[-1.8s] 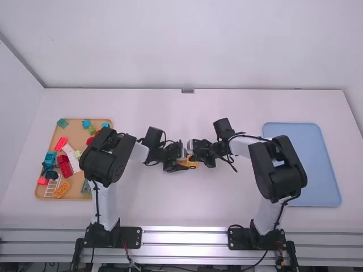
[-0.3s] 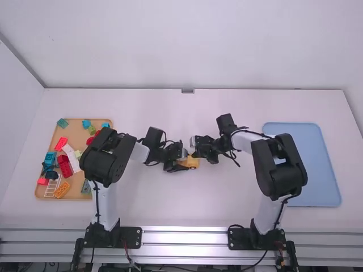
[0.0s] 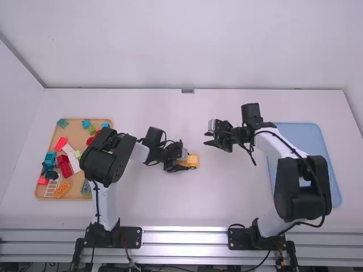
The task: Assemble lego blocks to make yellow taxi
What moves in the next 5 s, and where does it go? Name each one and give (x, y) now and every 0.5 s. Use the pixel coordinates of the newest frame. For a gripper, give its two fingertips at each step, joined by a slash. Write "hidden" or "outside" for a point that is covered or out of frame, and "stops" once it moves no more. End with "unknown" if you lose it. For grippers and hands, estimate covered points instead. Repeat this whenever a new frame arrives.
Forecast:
robot's left gripper: (189, 155)/(189, 168) (187, 151)/(188, 171) (158, 135)/(165, 154) (94, 144)/(116, 141) (73, 161)/(98, 159) (75, 148)/(93, 158) (84, 153)/(96, 165) (88, 160)/(98, 172) (89, 165)/(99, 175) (91, 166)/(100, 175) (92, 169)/(100, 177)
robot's right gripper: (204, 143)/(205, 135) (207, 148)/(212, 126) (201, 144)/(207, 122) (194, 137)/(203, 116) (190, 137)/(198, 116) (191, 130)/(201, 109) (190, 121)/(204, 102) stops

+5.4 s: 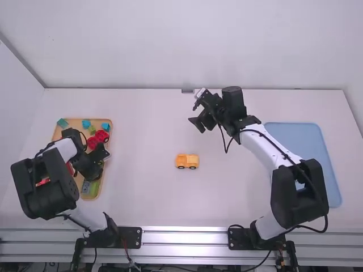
small yellow lego brick: hidden hidden hidden hidden hidden (127, 125) (159, 128) (178, 127) (181, 126) stops
robot's left gripper: (91, 170)/(99, 178) (90, 172)/(97, 179) (92, 176)/(98, 181) (91, 176)/(95, 180) (88, 156)/(93, 160) (112, 127)/(116, 133) (166, 129)/(167, 136) (182, 127)/(182, 134) stops
robot's right gripper: (189, 119)/(204, 101) (188, 118)/(202, 100) (187, 119)/(201, 101) (186, 119)/(200, 101) (187, 121)/(200, 104) (187, 120)/(198, 103) (194, 131)/(197, 110) (186, 138)/(185, 114) (182, 134)/(181, 116) (178, 133)/(177, 117) (178, 130)/(178, 120)

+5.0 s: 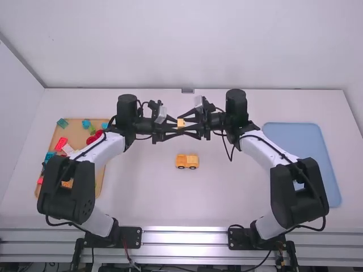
small yellow lego brick: (181, 125) (181, 125) (183, 125) (189, 124) (169, 137) hidden (164, 157) (163, 159) stops
robot's left gripper: (184, 125)/(184, 132) (184, 125)/(184, 131) (183, 119)/(184, 140) (152, 117)/(166, 132) (95, 118)/(121, 126) (75, 132)/(105, 133) (75, 132)/(105, 133) (75, 132)/(105, 133) (75, 131)/(105, 133) (101, 124)/(123, 132) (149, 129)/(157, 149)
robot's right gripper: (178, 130)/(178, 120) (179, 128)/(179, 120) (179, 124)/(179, 117) (189, 124)/(193, 120) (160, 142)/(163, 137) (151, 166)/(151, 160) (158, 159)/(159, 153) (157, 163)/(158, 154) (155, 168)/(159, 148) (166, 131)/(178, 109) (216, 132)/(237, 117)

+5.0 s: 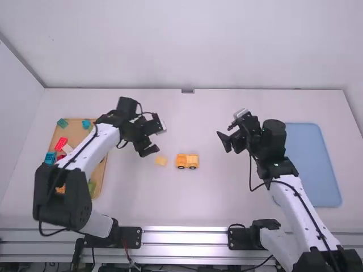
robot's left gripper: (149, 129)/(157, 149) (161, 147)/(160, 166) (161, 152)/(159, 168) (161, 158)/(160, 169) (160, 158)/(160, 162) (164, 157)/(167, 161) (156, 159)/(161, 158) (160, 162)/(161, 157) (161, 171)/(161, 150) (156, 159)/(163, 138) (125, 125)/(149, 127)
robot's right gripper: (216, 132)/(237, 117) (228, 136)/(245, 121) (224, 137)/(239, 121) (224, 138)/(240, 122) (224, 138)/(239, 121) (224, 137)/(238, 119) (224, 134)/(239, 117) (219, 135)/(234, 117) stops

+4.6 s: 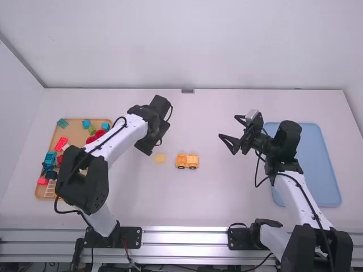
small yellow lego brick: (160, 159) (160, 159) (160, 159) (160, 159) (160, 159) (160, 159) (161, 159) (161, 157) (161, 154) (162, 154) (167, 154)
robot's left gripper: (147, 149)/(160, 130) (124, 121)/(148, 127) (143, 127)/(151, 147) (157, 140)/(158, 161) (162, 149)/(162, 166) (162, 154)/(162, 165) (162, 157)/(163, 163) (162, 155)/(162, 161) (162, 151)/(162, 157) (164, 151)/(164, 157) (169, 152)/(169, 158)
robot's right gripper: (219, 135)/(234, 117) (220, 134)/(235, 116) (220, 134)/(235, 116) (220, 134)/(235, 117) (211, 138)/(225, 119) (207, 144)/(220, 123) (200, 155)/(207, 132) (195, 169)/(196, 146) (189, 170)/(191, 149) (188, 165)/(189, 151) (188, 164)/(189, 153)

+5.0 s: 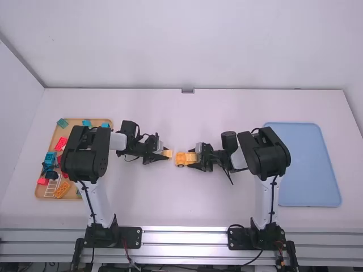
small yellow lego brick: (167, 154) (175, 150) (179, 153) stops
robot's left gripper: (169, 152)/(169, 158) (176, 148)/(176, 154) (180, 150)/(180, 156) (180, 152)/(180, 158) (180, 153)/(180, 159) (181, 156)/(181, 162) (181, 155)/(181, 161) (181, 154)/(181, 161) (181, 153)/(181, 162) (181, 154)/(181, 159) (181, 150)/(181, 161)

